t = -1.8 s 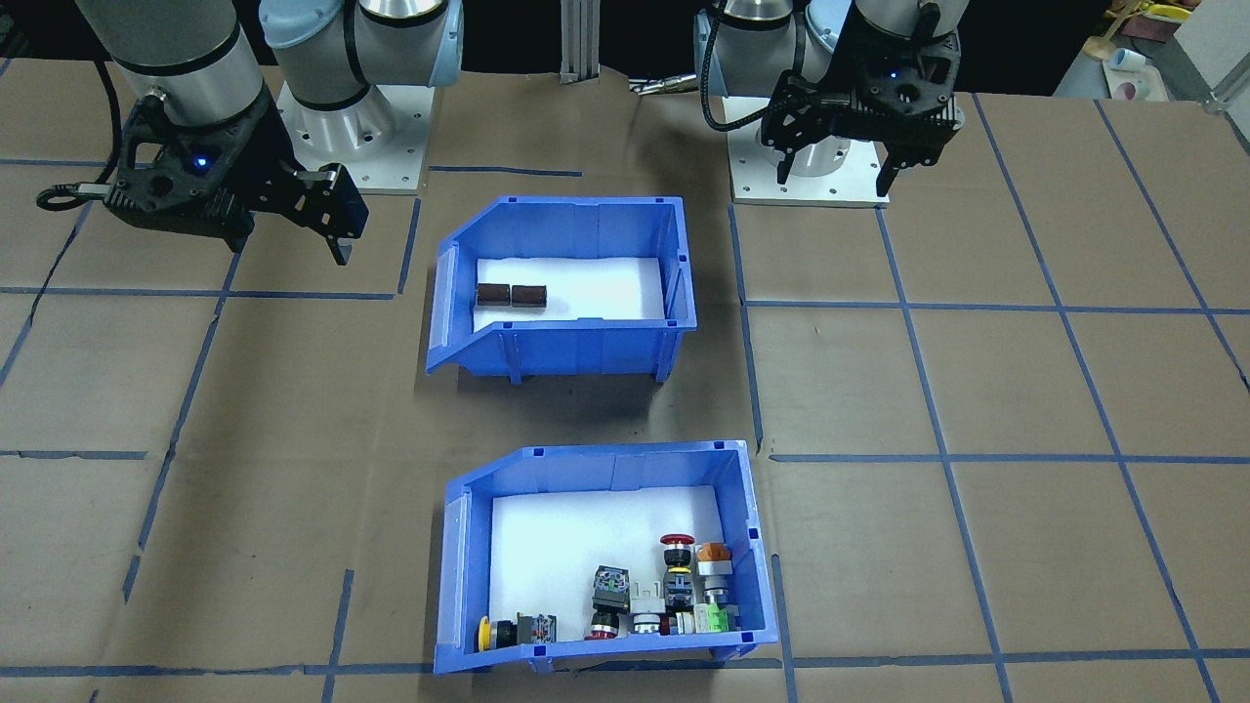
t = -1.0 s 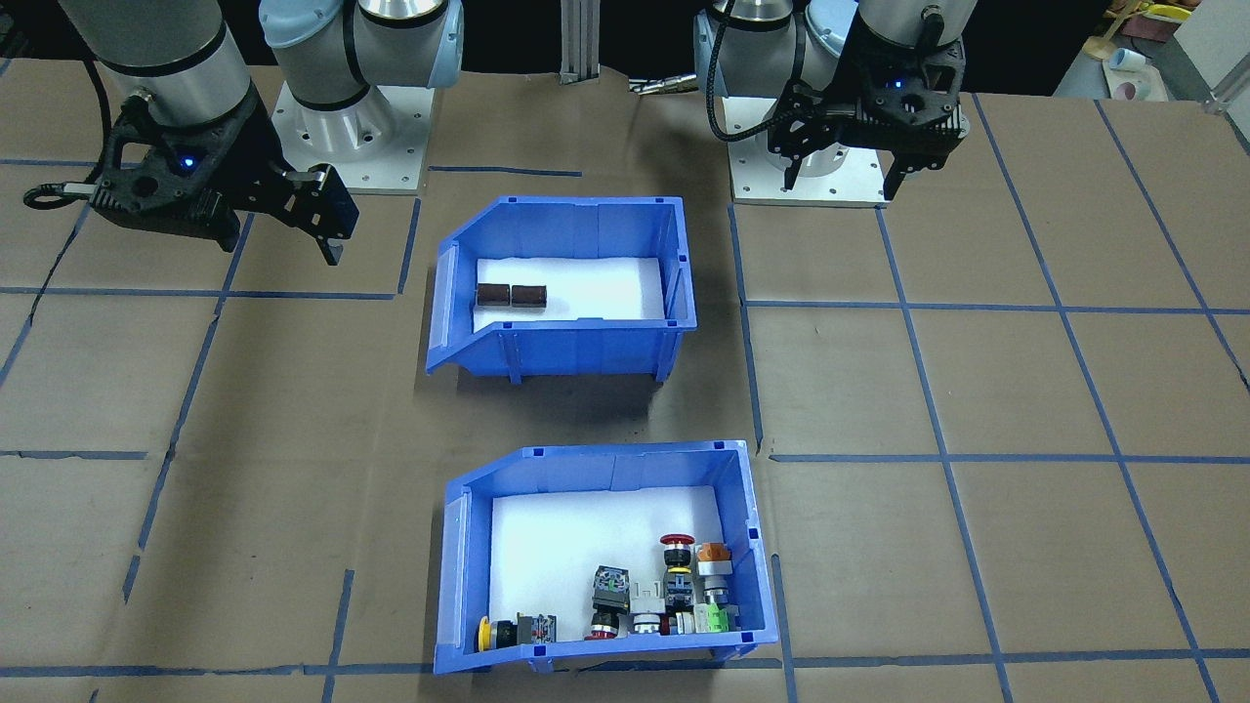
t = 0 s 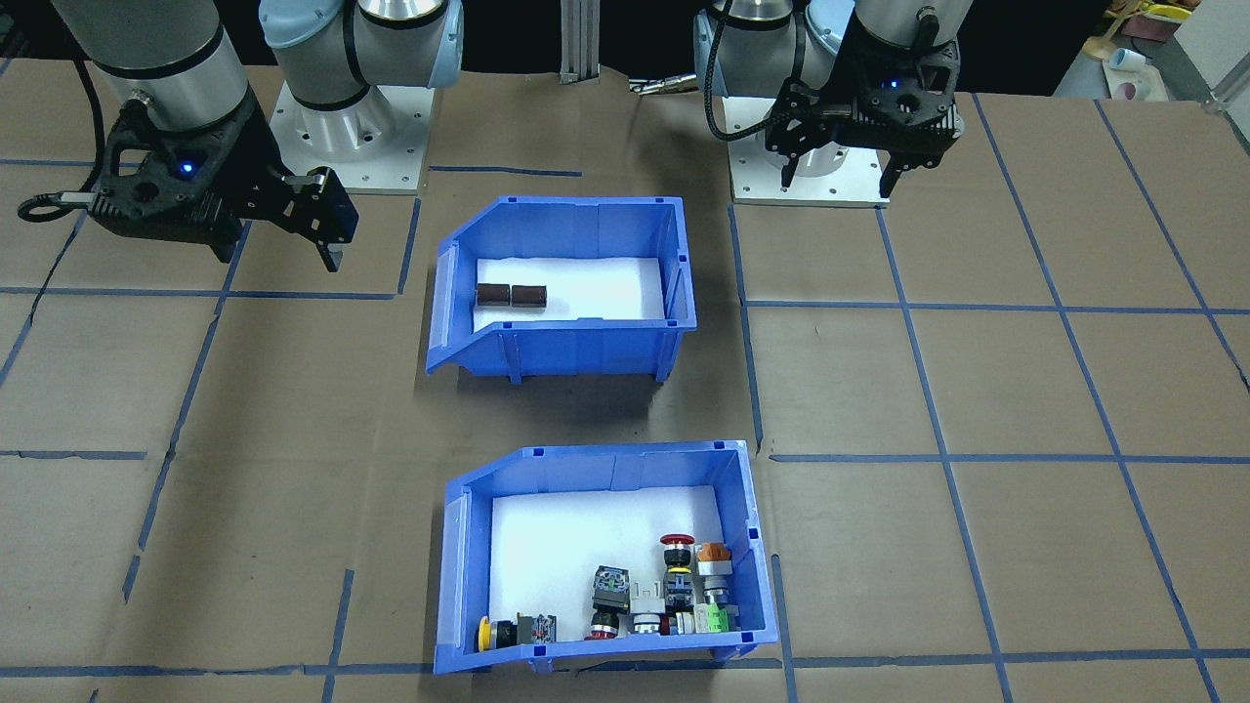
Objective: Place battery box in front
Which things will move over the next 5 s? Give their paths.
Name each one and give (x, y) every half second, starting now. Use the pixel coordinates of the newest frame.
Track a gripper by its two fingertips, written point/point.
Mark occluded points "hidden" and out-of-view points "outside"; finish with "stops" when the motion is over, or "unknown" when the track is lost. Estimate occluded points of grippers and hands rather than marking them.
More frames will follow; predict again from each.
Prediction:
blue bin with dark batteries: (564, 289) (564, 289) (564, 289) (564, 289) (564, 289) (564, 289) (564, 289) (567, 287) (571, 286) (633, 307) (694, 328)
blue bin with colourful push buttons: (605, 557) (605, 557) (605, 557) (605, 557) (605, 557) (605, 557) (605, 557) (605, 557) (603, 559) (452, 562) (301, 566)
robot's left gripper: (866, 192)/(780, 183) (832, 214)/(751, 209) (750, 226)/(681, 238) (680, 186)/(639, 219) (634, 156)/(618, 203) (601, 173)/(595, 221) (588, 209)/(584, 234) (581, 227)/(581, 227) (596, 229)/(596, 229) (650, 227)/(650, 227) (713, 264)/(713, 264)
robot's right gripper: (330, 285)/(227, 286) (338, 339)/(233, 373) (414, 376)/(339, 449) (550, 400)/(521, 489) (648, 421)/(643, 507) (656, 427)/(658, 509) (646, 419)/(648, 497) (639, 451)/(639, 475) (634, 465)/(634, 470) (580, 470)/(580, 475) (371, 464)/(370, 468)

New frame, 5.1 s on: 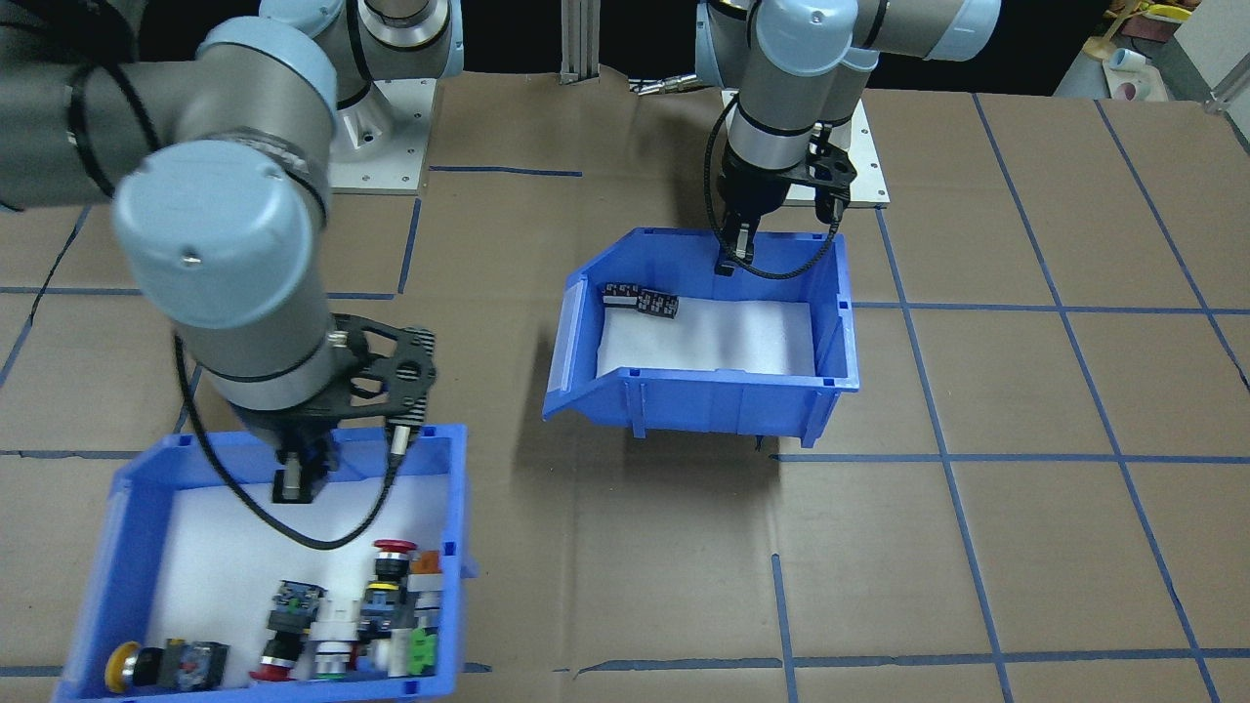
blue bin with dark batteries: (705, 332) (663, 425) (620, 518) (590, 550) (564, 566) (555, 567) stops
blue bin with colourful push buttons: (273, 566) (218, 511) (163, 456) (168, 423) (187, 396) (217, 369) (248, 341) (333, 326) (420, 311) (492, 298) (501, 296)
robot's left gripper: (724, 273)/(724, 273) (725, 355)/(725, 355) (659, 437)/(659, 437) (618, 483)/(618, 483) (596, 485)/(595, 492) (587, 441)/(580, 515) (597, 420)/(593, 496) (724, 348)/(680, 408) (824, 253)/(744, 263) (866, 221)/(785, 212) (884, 215)/(801, 209)
robot's right gripper: (327, 458)/(326, 463) (189, 419)/(188, 423) (178, 368)/(177, 372) (208, 337)/(207, 341) (223, 315)/(222, 319) (252, 287)/(251, 291) (287, 263)/(286, 268) (382, 243)/(381, 247) (471, 228)/(471, 232) (525, 229)/(524, 233) (537, 203)/(533, 244)

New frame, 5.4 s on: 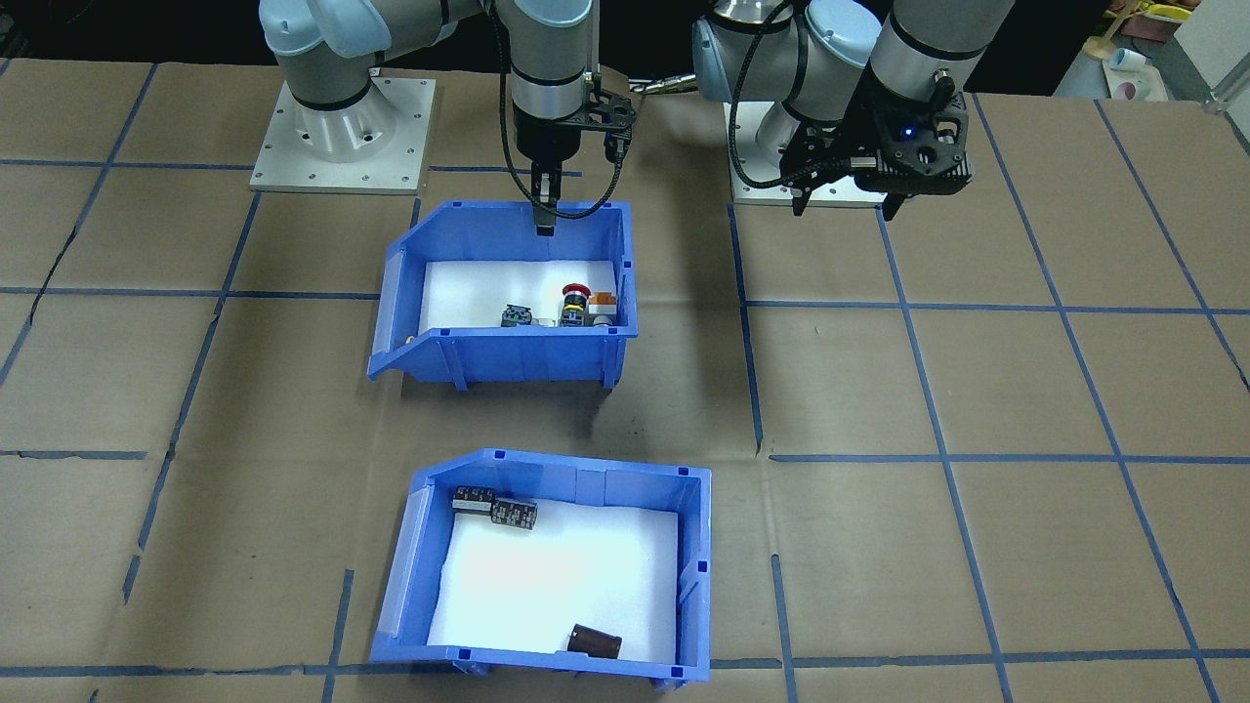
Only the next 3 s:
robot's right gripper: (549, 191)/(545, 240) (544, 178)/(535, 230) (466, 202)/(428, 256) (384, 215)/(303, 254) (345, 256)/(247, 262) (340, 288)/(244, 283) (341, 281)/(245, 275)

